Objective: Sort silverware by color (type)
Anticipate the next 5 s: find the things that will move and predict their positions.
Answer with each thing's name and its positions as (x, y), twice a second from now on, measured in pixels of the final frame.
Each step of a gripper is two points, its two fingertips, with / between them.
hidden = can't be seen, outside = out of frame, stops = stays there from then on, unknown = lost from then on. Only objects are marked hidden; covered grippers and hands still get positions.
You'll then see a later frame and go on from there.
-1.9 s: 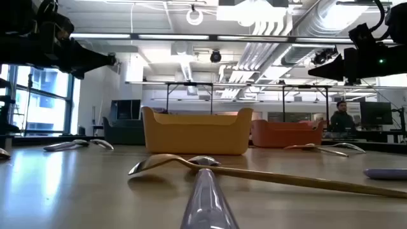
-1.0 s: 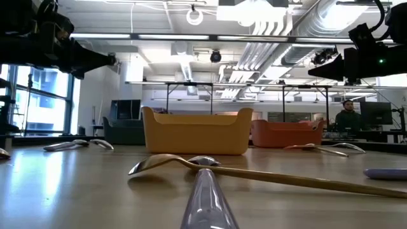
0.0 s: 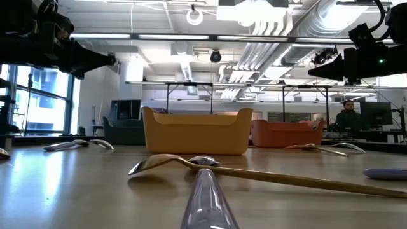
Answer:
pink-handled silver spoon: (326, 147) (326, 147) (326, 147) (326, 147) (326, 147) (326, 147) (326, 147) (326, 147) (327, 144) (329, 132) (286, 92)
robot's left gripper: (112, 62)/(112, 62) (112, 62)/(112, 62) (112, 62)/(112, 62) (112, 46)/(112, 46) (111, 40)/(111, 40) (112, 44)/(112, 44) (112, 55)/(112, 55) (115, 71)/(115, 71) stops
robot's right gripper: (309, 73)/(309, 73) (309, 73)/(309, 73) (309, 73)/(309, 73) (309, 73)/(309, 73) (309, 68)/(309, 68) (307, 59)/(307, 59) (301, 81)/(301, 82) (312, 116)/(314, 117) (328, 149)/(327, 147) (337, 148)/(337, 148) (290, 87)/(290, 87)

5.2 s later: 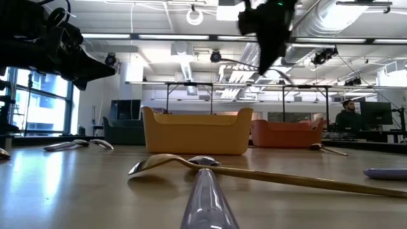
pink-handled silver spoon: (257, 69) (201, 107) hidden hidden hidden hidden hidden hidden hidden hidden hidden
robot's left gripper: (115, 73)/(115, 73) (114, 79)/(114, 79) (114, 79)/(114, 79) (114, 81)/(114, 81) (114, 86)/(114, 86) (114, 82)/(114, 82) (139, 64)/(139, 64) (173, 80)/(173, 80) (184, 80)/(184, 80) (170, 83)/(170, 83) (153, 76)/(153, 76)
robot's right gripper: (256, 76)/(256, 76) (202, 111)/(203, 111) (209, 141)/(209, 141) (202, 128)/(204, 128) (174, 103)/(174, 103) (223, 60)/(223, 60) (253, 54)/(253, 54) (255, 63)/(255, 63) (240, 68)/(241, 68) (221, 96)/(223, 97) (221, 130)/(222, 130)

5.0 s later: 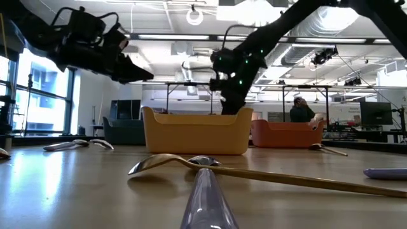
gold spoon: hidden hidden hidden hidden (255, 89) (282, 104) (289, 120) hidden hidden hidden hidden
robot's right gripper: (220, 128)/(221, 128) (227, 147)/(227, 147) (227, 150)/(227, 150) (223, 121)/(223, 121) (259, 88)/(259, 88) (279, 107)/(279, 107) (284, 123)/(284, 123) (283, 137)/(283, 137) (289, 139)/(289, 139) (262, 109)/(262, 109) (244, 73)/(244, 73)

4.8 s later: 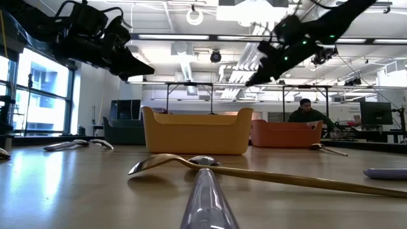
purple-handled silver spoon: hidden hidden hidden hidden hidden hidden (2, 120) (45, 74) (110, 91) hidden hidden
robot's left gripper: (154, 72)/(154, 72) (154, 69)/(154, 69) (91, 63)/(91, 63) outside outside outside outside (38, 62)/(37, 61) (121, 96)/(121, 96) (147, 115)/(147, 115) (153, 130)/(153, 130)
robot's right gripper: (245, 84)/(245, 84) (250, 68)/(250, 68) (246, 56)/(246, 56) (246, 45)/(246, 45) (246, 42)/(246, 42) (246, 40)/(246, 40) (246, 42)/(246, 42) (246, 41)/(246, 41) (242, 37)/(242, 37) (243, 44)/(243, 44) (245, 50)/(245, 50)

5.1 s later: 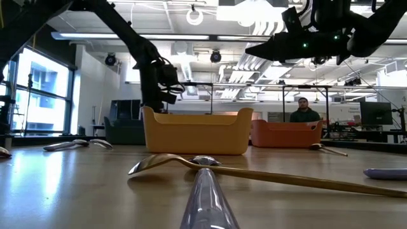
robot's left gripper: (152, 131)/(152, 131) (144, 133)/(144, 133) (138, 137)/(138, 137) (144, 115)/(146, 116) (155, 92)/(156, 92) (164, 71)/(164, 71) (165, 67)/(165, 67) (165, 67)/(165, 66) (166, 62)/(166, 61) stops
robot's right gripper: (245, 51)/(245, 51) (244, 52)/(244, 52) (243, 50)/(243, 50) (243, 49)/(243, 49) (244, 51)/(244, 51) (245, 70)/(245, 70) (249, 81)/(249, 81) (255, 95)/(255, 95) (250, 88)/(251, 88) (299, 79)/(293, 86) outside/(398, 128)

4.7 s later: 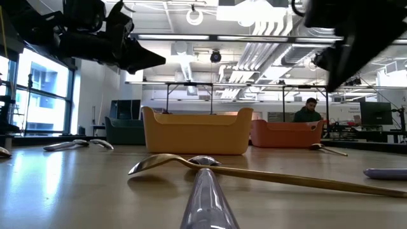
purple-handled silver spoon: (399, 174) (397, 174) (394, 174) (392, 174) (357, 112) (276, 82) (195, 52) (195, 51) (179, 59) (155, 78) (147, 99)
robot's left gripper: (166, 61)/(166, 61) (165, 67)/(165, 66) (164, 70)/(164, 69) (163, 74)/(163, 73) (160, 76)/(159, 71) (170, 57)/(165, 49) (182, 26)/(179, 16) (183, 16)/(183, 15) (173, 28)/(173, 28) (148, 58)/(148, 57) (148, 83)/(148, 82)
robot's right gripper: (346, 82)/(333, 93) outside outside outside (346, 106)/(343, 105) (220, 58)/(221, 57) (190, 48)/(191, 47) (189, 46)/(192, 45) (204, 51)/(209, 46) (216, 80)/(217, 80) (220, 89)/(221, 89)

